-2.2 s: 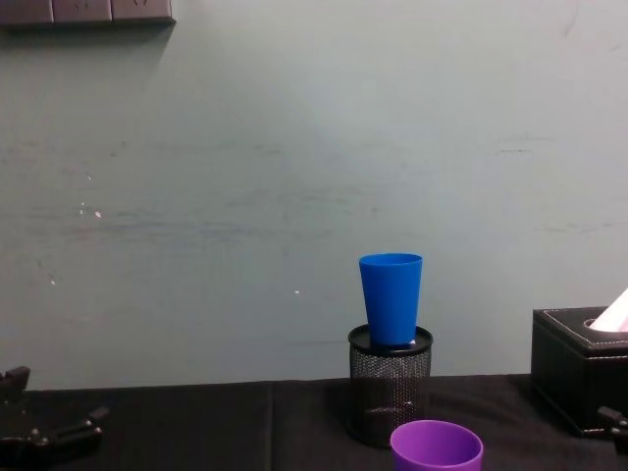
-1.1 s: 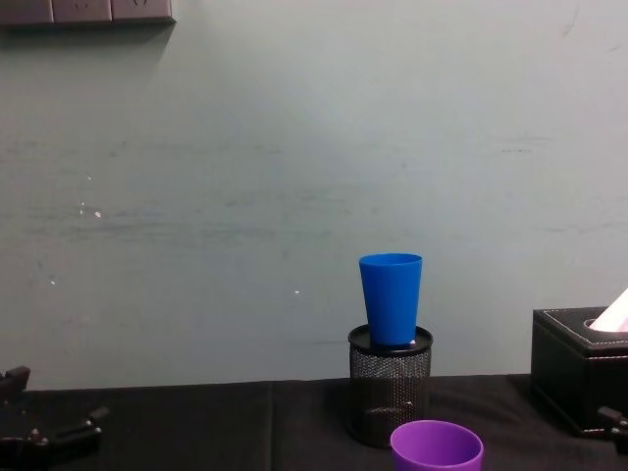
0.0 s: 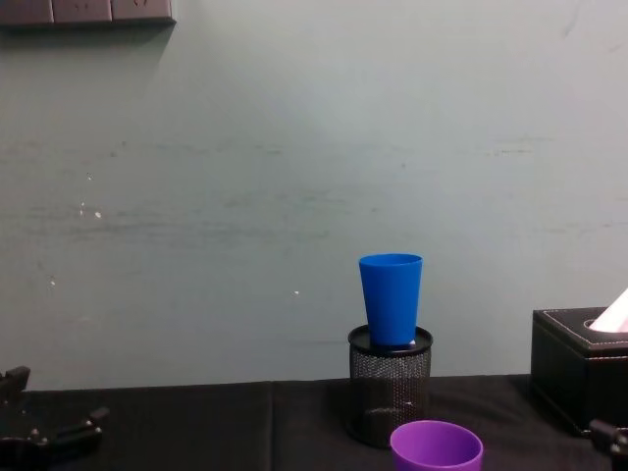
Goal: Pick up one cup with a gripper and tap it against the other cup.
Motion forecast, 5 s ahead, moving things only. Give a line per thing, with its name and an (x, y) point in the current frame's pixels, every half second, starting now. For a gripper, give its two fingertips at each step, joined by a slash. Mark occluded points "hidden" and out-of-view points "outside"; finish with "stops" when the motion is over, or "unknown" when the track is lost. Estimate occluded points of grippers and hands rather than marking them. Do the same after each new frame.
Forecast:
purple plastic cup: (437, 467) (437, 467) (437, 467) (437, 467) (435, 466) (434, 466) (434, 464) (432, 442) (430, 368) (437, 308) (436, 313)
robot's right gripper: (595, 435)/outside outside/(582, 467) outside/(506, 467) outside/(462, 448) outside/(444, 436) (379, 469)/(443, 429) (384, 466)/(437, 432) (383, 434)/(430, 405) (378, 339)/(426, 317) (385, 275)/(435, 259) (384, 280)/(434, 263)

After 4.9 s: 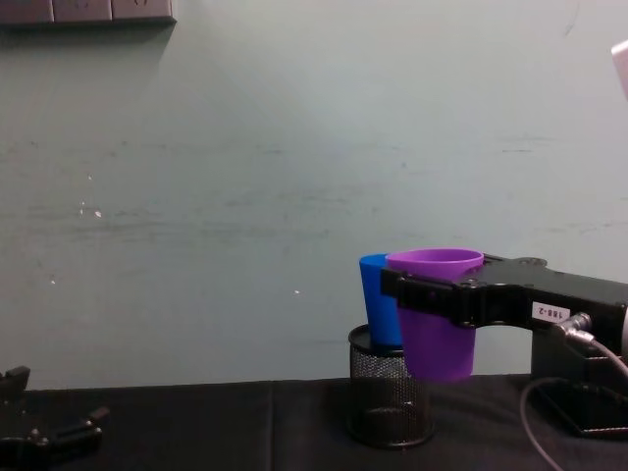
purple plastic cup: (437, 313) (435, 315) (435, 316) (435, 316) (435, 316) (435, 316) (435, 316) (435, 316) (435, 316) (434, 320) (431, 332)

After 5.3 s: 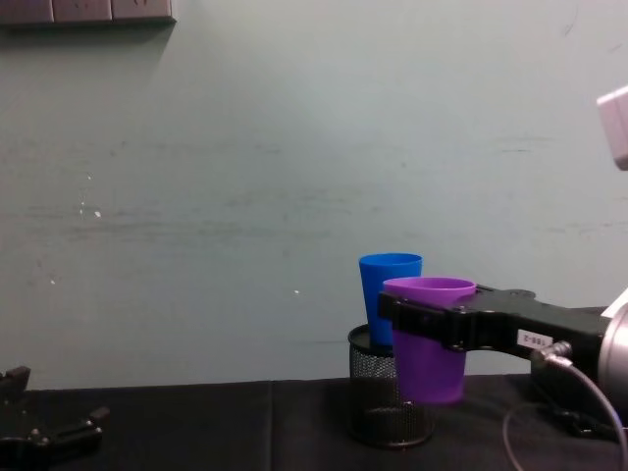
purple plastic cup: (430, 339) (403, 333) (392, 315) (386, 306) (386, 294) stops
robot's right gripper: (382, 303)/(430, 290) (361, 302)/(407, 289) (351, 286)/(397, 275) (348, 276)/(393, 267) (348, 267)/(392, 258) (348, 259)/(391, 251) stops

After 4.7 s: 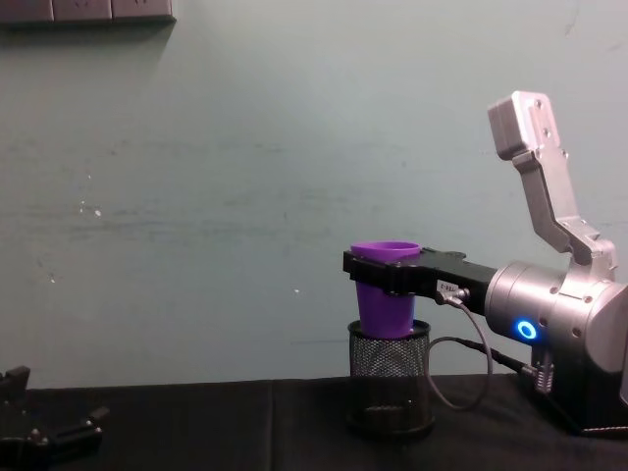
purple plastic cup: (385, 289) (385, 289) (385, 289) (385, 289) (392, 298) (414, 363) (434, 408) (453, 448) (456, 463) (457, 467) (458, 468)
robot's right gripper: (348, 260)/(392, 252) (348, 260)/(392, 252) (348, 260)/(392, 252) (348, 260)/(392, 252) (349, 260)/(393, 250) (366, 327)/(414, 309) (399, 392)/(449, 369) (409, 438)/(461, 414) (408, 452)/(459, 427) (407, 457)/(460, 430) (399, 461)/(469, 425)

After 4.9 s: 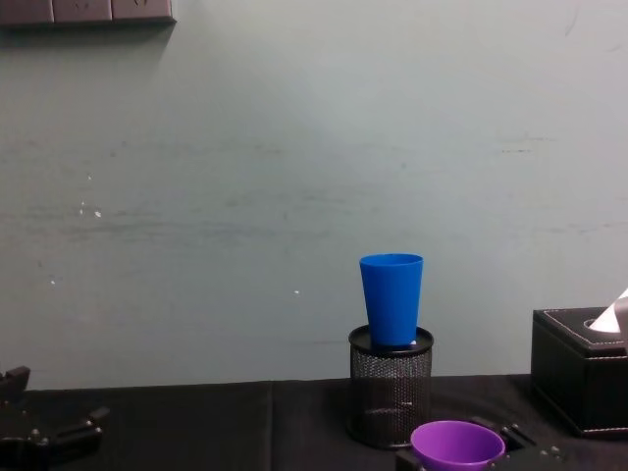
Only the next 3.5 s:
robot's right gripper: (399, 462)/(470, 427) (413, 369)/(487, 339) (527, 346)/(613, 335) (533, 384)/(619, 375) stops

